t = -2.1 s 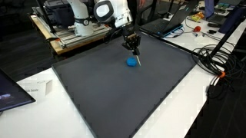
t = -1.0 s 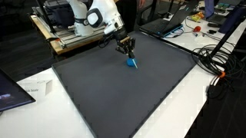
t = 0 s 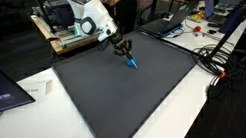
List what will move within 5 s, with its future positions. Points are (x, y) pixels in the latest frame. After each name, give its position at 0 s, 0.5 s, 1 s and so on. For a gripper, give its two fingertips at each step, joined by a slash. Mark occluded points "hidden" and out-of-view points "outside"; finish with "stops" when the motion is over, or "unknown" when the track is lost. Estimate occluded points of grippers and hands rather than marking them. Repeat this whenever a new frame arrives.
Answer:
white stick with green tip: (133, 62) (136, 65) (139, 67) (140, 67) (141, 66) (142, 66) (144, 63) (144, 57) (139, 50) (141, 43) (138, 42)
gripper: (130, 58)/(131, 57) (132, 60)/(133, 59) (135, 63)/(137, 62) (137, 63)/(139, 62) (138, 63)/(140, 62) (139, 63)/(140, 62) (143, 59)/(144, 58) (142, 52)/(144, 51) (138, 44)/(140, 44) (141, 37)/(143, 37) (139, 36)/(141, 36)

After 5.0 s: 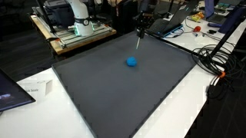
blue dough ball: (131, 62) (131, 62) (131, 62) (131, 62) (132, 62) (135, 59) (137, 54) (139, 49) (136, 50) (131, 51) (132, 51)
white stick with green tip: (138, 42) (135, 48) (134, 52) (133, 55) (133, 56) (136, 51) (138, 46) (140, 41) (137, 42) (133, 43) (134, 42)
gripper: (139, 36)/(141, 36) (136, 43)/(138, 43) (135, 47)/(136, 47) (134, 51)/(136, 51) (134, 52)/(136, 51) (137, 47)/(139, 47) (139, 41)/(140, 41) (141, 35)/(142, 35) (138, 36)/(139, 36) (134, 38)/(135, 38) (134, 37)/(136, 37)

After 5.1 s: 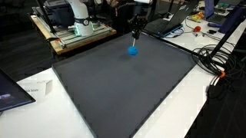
blue dough ball: (133, 51) (130, 58) stops
white stick with green tip: (134, 42) (135, 43) (135, 43) (135, 43) (137, 45) (135, 51) (135, 55) (133, 59) (133, 62) (133, 64) (133, 65)
gripper: (134, 37)/(136, 37) (135, 38)/(136, 37) (135, 38)/(136, 38) (136, 37)/(137, 37) (137, 39)/(139, 38) (135, 46)/(137, 45) (134, 51)/(136, 50) (132, 55)/(134, 54) (130, 58)/(132, 57) (130, 60)/(131, 60) (129, 62)/(130, 61)

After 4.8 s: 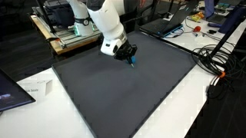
white stick with green tip: (132, 65) (134, 65) (134, 65) (137, 62) (140, 58) (141, 54) (138, 53) (138, 47) (138, 44) (135, 49) (132, 52)
gripper: (128, 61)/(130, 61) (129, 62)/(131, 61) (129, 62)/(131, 61) (130, 62)/(131, 61) (135, 56)/(136, 55) (139, 49)/(140, 48) (137, 48)/(138, 47) (137, 42)/(139, 41) (138, 38)/(140, 38) (137, 44)/(138, 44) (134, 48)/(136, 48)

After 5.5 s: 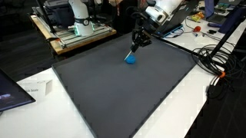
white stick with green tip: (128, 55) (127, 54) (127, 54) (127, 56) (127, 58) (127, 59) (129, 56) (133, 50) (135, 46) (137, 44) (139, 43)
gripper: (132, 49)/(134, 50) (131, 49)/(133, 50) (132, 50)/(133, 51) (132, 52)/(133, 53) (133, 54)/(134, 55) (131, 55)/(132, 57) (134, 52)/(136, 53) (136, 45)/(138, 46) (139, 40)/(140, 41) (144, 36)/(145, 37) (144, 36)/(145, 37)

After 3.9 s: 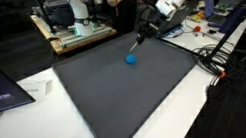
white stick with green tip: (134, 46) (136, 45) (139, 43) (141, 42) (141, 46) (141, 49) (139, 52) (137, 54) (133, 55) (131, 56) (130, 56)
gripper: (137, 41)/(139, 42) (143, 37)/(144, 38) (144, 36)/(145, 37) (145, 37)/(146, 38) (146, 41)/(147, 42) (146, 45)/(147, 46) (143, 47)/(144, 48) (141, 50)/(142, 50) (137, 51)/(138, 52) (134, 53)/(135, 54) (133, 53)/(134, 54)

